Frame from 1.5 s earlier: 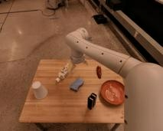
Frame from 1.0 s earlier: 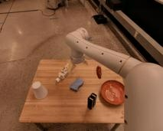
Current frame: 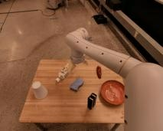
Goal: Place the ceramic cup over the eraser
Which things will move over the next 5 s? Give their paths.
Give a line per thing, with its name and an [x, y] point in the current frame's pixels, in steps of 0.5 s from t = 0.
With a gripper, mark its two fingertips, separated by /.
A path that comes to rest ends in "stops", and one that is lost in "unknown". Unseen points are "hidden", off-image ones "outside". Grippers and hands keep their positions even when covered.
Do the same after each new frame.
robot's right gripper: [84, 65]/[69, 73] [84, 65]/[69, 73] [83, 65]/[68, 73] [70, 67]/[56, 76] [57, 71]/[43, 81] [50, 74]/[36, 85] [45, 78]/[31, 90] [42, 78]/[29, 91] [41, 81]/[29, 95] [39, 83]/[31, 93] [39, 85]/[36, 89]

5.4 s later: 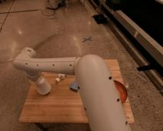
white cup: [43, 86] [51, 78] [62, 74] [71, 71] [78, 75] [84, 79] [89, 84] [93, 89] [94, 94] [92, 96] [93, 96]
robot's right gripper: [40, 81]/[38, 85] [49, 73]/[47, 77] [60, 69]/[58, 71] [70, 67]/[67, 69] [78, 68]/[75, 71] [84, 73]/[80, 76] [90, 78]/[86, 80] [94, 82]/[90, 84] [95, 86]/[91, 88] [92, 89]/[88, 91] [95, 88]/[88, 92]

